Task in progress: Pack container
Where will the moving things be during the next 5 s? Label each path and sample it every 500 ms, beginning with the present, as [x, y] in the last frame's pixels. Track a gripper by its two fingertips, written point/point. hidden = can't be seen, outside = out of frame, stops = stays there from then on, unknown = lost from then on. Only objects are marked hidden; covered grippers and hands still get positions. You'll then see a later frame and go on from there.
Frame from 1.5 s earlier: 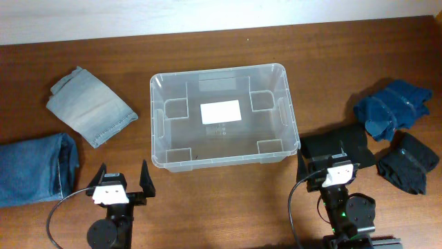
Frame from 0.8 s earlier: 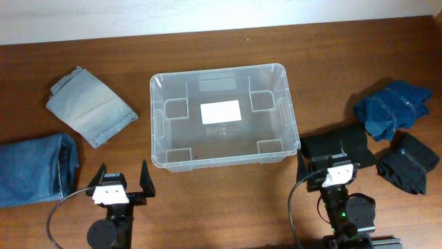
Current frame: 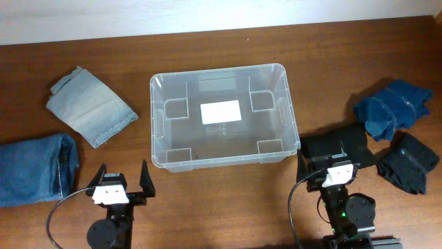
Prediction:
long black taped garment: [336, 150] [336, 150] [336, 150] [336, 150] [336, 150] [336, 150] [334, 148] [334, 143] [321, 88] [229, 107] [202, 125]
robot's left gripper: [106, 164]/[143, 161] [106, 164]/[143, 161] [91, 149]/[132, 144] [93, 131]/[132, 124] [94, 130]/[132, 124] [94, 130]/[132, 123] [94, 130]/[132, 123] [94, 130]/[132, 123] [94, 130]/[132, 123] [90, 133]/[129, 126] [90, 134]/[129, 126]
robot's right gripper: [300, 151]/[336, 143] [300, 150]/[335, 144] [314, 151]/[351, 152] [330, 147]/[371, 153] [359, 155]/[384, 178] [341, 158]/[355, 176] [338, 157]/[344, 165] [344, 153]/[344, 153] [341, 85]/[341, 85] [226, 114]/[226, 114] [208, 126]/[208, 126]

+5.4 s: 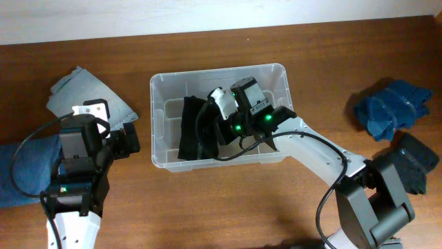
long black taped garment: [201, 129] [192, 133] stops
small black taped bundle: [407, 163] [407, 163] [407, 163] [407, 163] [407, 163] [407, 163] [404, 159] [383, 146] [318, 123] [253, 101] [255, 116]
robot's right gripper: [207, 129]/[207, 129] [197, 135]/[200, 132] [214, 121]/[240, 107] [360, 86]/[398, 100] [429, 150]/outside [412, 157]/[428, 184] [407, 163]/[411, 170] [405, 148]/[406, 148] [349, 80]/[350, 80] [255, 100]/[255, 100] [243, 112]/[270, 111]

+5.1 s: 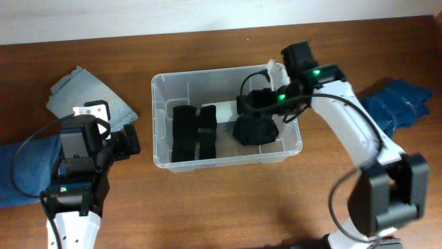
blue taped cloth bundle: [392, 109] [392, 109] [392, 109] [387, 108] [383, 107] [365, 72] [253, 86] [225, 114] [227, 117] [227, 120] [226, 120]
robot's right gripper: [247, 107]/[275, 105] [364, 76]/[397, 93] [393, 112]/[412, 135] [385, 109]/[401, 130] [383, 113]/[384, 115] [373, 60]/[376, 60] [249, 97]/[252, 96] [220, 121]/[243, 116] [229, 92]/[235, 89] [226, 126]/[228, 125] [241, 78]/[274, 61]

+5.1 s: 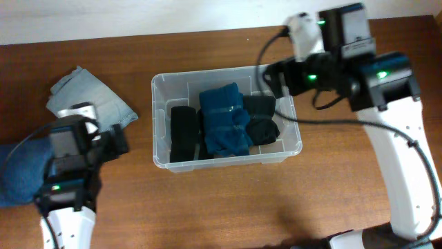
clear plastic bin: [226, 116] [226, 116] [226, 116] [226, 116] [226, 116] [226, 116] [226, 116] [226, 116] [226, 116] [220, 115] [216, 113]
long black taped garment: [192, 135] [192, 135] [192, 135] [192, 135] [192, 135] [192, 135] [192, 135] [192, 135] [192, 135] [186, 132] [182, 130]
blue taped cloth bundle: [225, 120] [225, 120] [225, 120] [225, 120] [225, 120] [225, 120] [225, 120] [225, 120] [225, 120] [219, 119] [215, 118]
folded dark blue jeans: [36, 170] [36, 170] [36, 170] [36, 166] [42, 147] [61, 100] [203, 83] [254, 108] [252, 113] [244, 112] [238, 111]
robot's left gripper: [75, 143]/[114, 130] [12, 209]/[29, 172] [35, 215]/[38, 181] [33, 190]/[34, 173] [41, 172]/[41, 170] [48, 95]/[49, 91] [197, 87]/[202, 86] [246, 108]/[251, 108] [225, 115]/[255, 119] [130, 90]/[166, 84] [59, 115]/[87, 92]
robot's right gripper: [267, 78]/[303, 64] [286, 91]/[321, 84] [286, 95]/[320, 88] [285, 95]/[319, 88] [285, 95]/[319, 88] [295, 91]/[330, 88] [341, 88]/[378, 96] stops

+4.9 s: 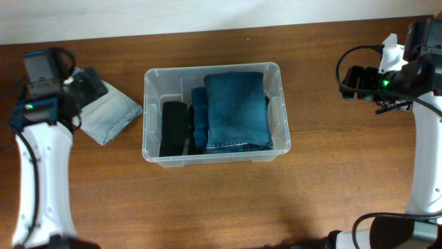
folded light blue jeans: [95, 106] [95, 106] [97, 106] [123, 96] [148, 86] [189, 100] [188, 109] [175, 113] stops
robot's left gripper: [61, 103]/[94, 82] [70, 134]/[91, 110] [82, 127]/[100, 106] [91, 109]/[94, 106] [91, 75]/[96, 73] [179, 100]/[185, 101] [169, 115]/[174, 116] [149, 115]/[176, 120] [152, 74]/[162, 76] [170, 106]/[171, 106] [170, 67]/[177, 69]

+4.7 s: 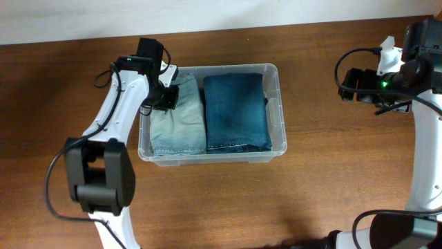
robot's left gripper: [169, 105]/[170, 105] [198, 72]/[205, 74] [227, 116]/[233, 118] [192, 97]/[204, 102] [152, 134]/[165, 135] [156, 135]/[169, 135] [78, 104]/[115, 89] [68, 111]/[107, 94] [57, 168]/[102, 150] [74, 218]/[117, 199] [74, 218]/[117, 199]
robot's right gripper: [340, 91]/[377, 99] [340, 91]/[377, 99] [340, 92]/[377, 100] [340, 92]/[377, 100] [340, 92]/[377, 100] [339, 92]/[375, 99] [293, 79]/[328, 70] [298, 86]/[336, 77] [311, 151]/[351, 141] [309, 180]/[346, 171] [317, 168]/[357, 160]

